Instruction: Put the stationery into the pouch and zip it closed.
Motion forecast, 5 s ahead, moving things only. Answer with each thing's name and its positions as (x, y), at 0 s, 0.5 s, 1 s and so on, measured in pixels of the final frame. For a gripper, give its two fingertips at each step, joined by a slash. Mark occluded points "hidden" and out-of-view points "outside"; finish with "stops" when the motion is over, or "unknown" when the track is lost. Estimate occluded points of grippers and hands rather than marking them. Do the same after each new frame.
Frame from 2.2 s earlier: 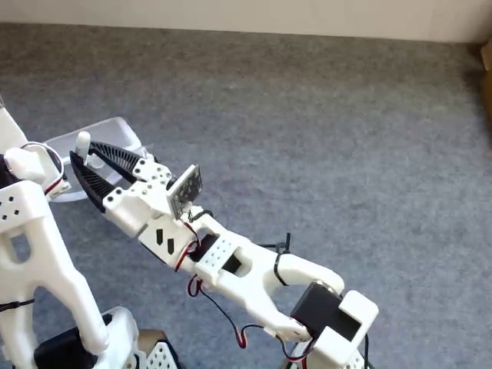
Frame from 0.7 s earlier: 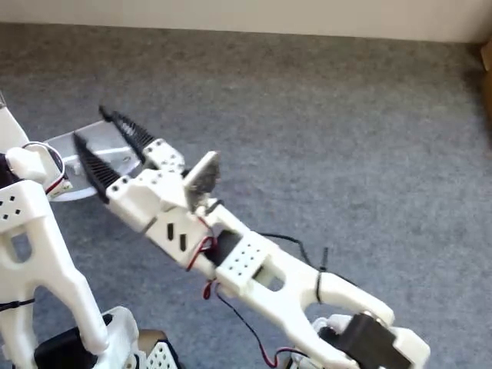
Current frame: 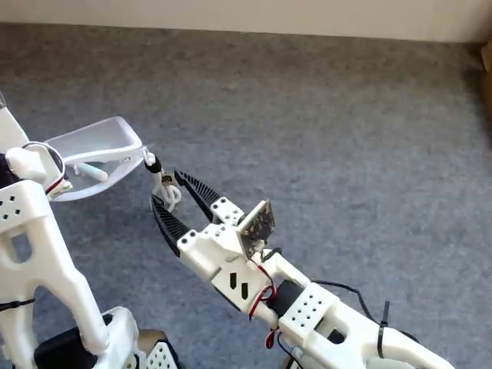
clear zipper pouch: (92, 158) (92, 157) (91, 156) (90, 155) (88, 153) (91, 156) (95, 159) (125, 152) (163, 144) (200, 146) (222, 155)
pale blue and white pen: (88, 170) (88, 170) (88, 169) (87, 167) (85, 164) (88, 170) (93, 176) (128, 167) (169, 160) (200, 169) hidden
left gripper: (55, 162)/(60, 165) (55, 163)/(60, 165) (55, 163)/(60, 165) (55, 162)/(60, 164) (55, 161)/(60, 164) (56, 161)/(61, 164) (59, 163)/(63, 165) (86, 150)/(91, 151) (128, 135)/(133, 137) (196, 133)/(202, 135) (219, 143)/(233, 149)
right gripper: (152, 195)/(175, 171) (149, 194)/(172, 174) (142, 174)/(166, 157) (138, 162)/(157, 148) (138, 151)/(146, 143) (143, 162)/(152, 155) (153, 190)/(161, 183) (173, 214)/(180, 208) (190, 232)/(198, 226) (191, 234)/(199, 227) (194, 231)/(202, 224)

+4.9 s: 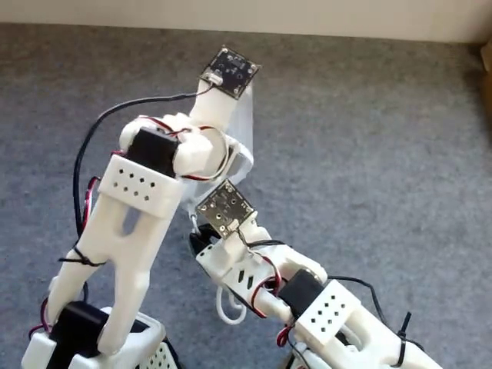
clear zipper pouch: (220, 151) (231, 171) (231, 171) (231, 171) (231, 171) (231, 171) (231, 171) (231, 171) (241, 160) (250, 154) (253, 158)
pale blue and white pen: hidden (245, 187) (245, 187) (245, 187) (245, 187) (245, 187) (245, 187) (245, 187) (250, 164) (257, 150) (260, 153)
green and white glue stick: hidden (238, 174) (238, 174) (238, 174) (238, 174) (238, 174) (238, 174) (238, 174) (241, 159) (244, 150) (246, 156)
cream pen: hidden (222, 158) (222, 158) (222, 158) (222, 158) (222, 158) (222, 158) (222, 158) (229, 148) (231, 152) (234, 159)
dark blue pen: hidden (210, 158) (210, 158) (210, 158) (210, 158) (210, 158) (210, 158) (210, 158) (217, 149) (220, 153) (222, 158)
left gripper: (223, 143)/(228, 146) (201, 143)/(252, 159) (164, 153)/(221, 165) (119, 173)/(180, 177) (97, 190)/(156, 192) (80, 203)/(137, 204) (80, 203)/(137, 204) (80, 203)/(137, 204) (84, 211)/(139, 221) (100, 207)/(156, 225) (141, 196)/(195, 227)
right gripper: (191, 234)/(199, 227) (208, 220)/(214, 215) (221, 226)/(228, 222) (215, 241)/(222, 236) (211, 250)/(218, 245) (208, 258)/(216, 252) (209, 259)/(223, 250) (213, 260)/(221, 254) (221, 224)/(230, 218) (233, 203)/(245, 198) (241, 207)/(254, 200)

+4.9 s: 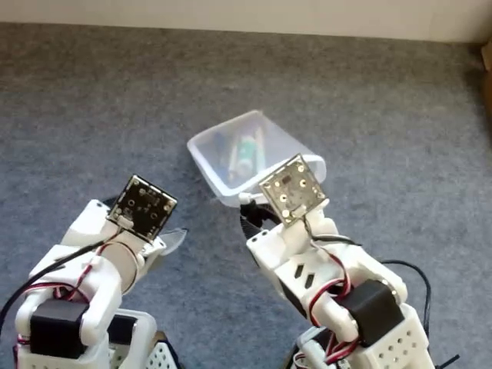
clear zipper pouch: (253, 157) (255, 163) (253, 162) (251, 161) (249, 159) (247, 157) (246, 155) (246, 155) (245, 155) (243, 151) (242, 152)
green and white glue stick: (246, 155) (247, 160) (244, 160) (241, 160) (238, 160) (235, 159) (233, 158) stops
left gripper: (132, 200)/(188, 230) (174, 178)/(226, 218) (191, 181)/(227, 208) (209, 183)/(227, 199) (222, 185)/(227, 191) (219, 184)/(224, 190) stops
right gripper: (241, 208)/(254, 201) (242, 201)/(256, 194) (244, 196)/(258, 190) (246, 192)/(260, 186) (248, 190)/(264, 183) (253, 201)/(278, 188) (244, 218)/(275, 195) (229, 224)/(258, 195) (239, 203)/(261, 185) (249, 176)/(266, 166) (277, 154)/(296, 147)

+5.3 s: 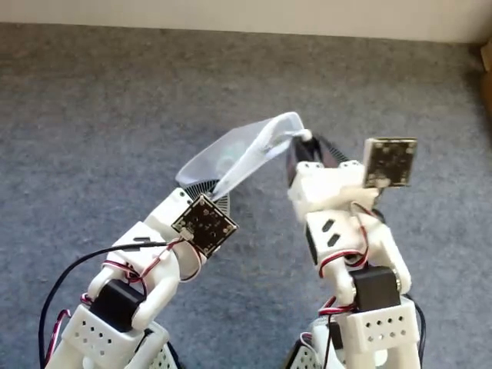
clear zipper pouch: (241, 152) (243, 155) (245, 158) (244, 162) (238, 179) (239, 192) (214, 206) stops
pale blue and white pen: hidden hidden hidden hidden (251, 167) (259, 189) (244, 192) stops
green and white glue stick: (228, 158) (233, 159) (236, 159) (236, 162) (238, 174) (247, 202) (207, 206) (223, 206) (233, 206) stops
cream pen: hidden hidden hidden hidden (226, 170) hidden (194, 196) stops
dark blue pen: hidden hidden hidden hidden (213, 169) hidden (182, 198) stops
left gripper: (218, 181)/(224, 188) (221, 182)/(227, 190) (223, 183)/(228, 191) (219, 184)/(230, 197) (202, 191)/(237, 228) (167, 189)/(212, 214) (140, 198)/(183, 210) (120, 218)/(158, 226) (111, 228)/(129, 230) (111, 228)/(120, 228) (113, 232)/(120, 233)
right gripper: (294, 141)/(314, 135) (317, 131)/(335, 127) (332, 125)/(353, 124) (327, 132)/(359, 132) (303, 156)/(344, 156) (291, 202)/(332, 193) (289, 234)/(327, 221) (294, 238)/(326, 227) (306, 240)/(328, 233) (307, 237)/(318, 233) (305, 235)/(313, 232)

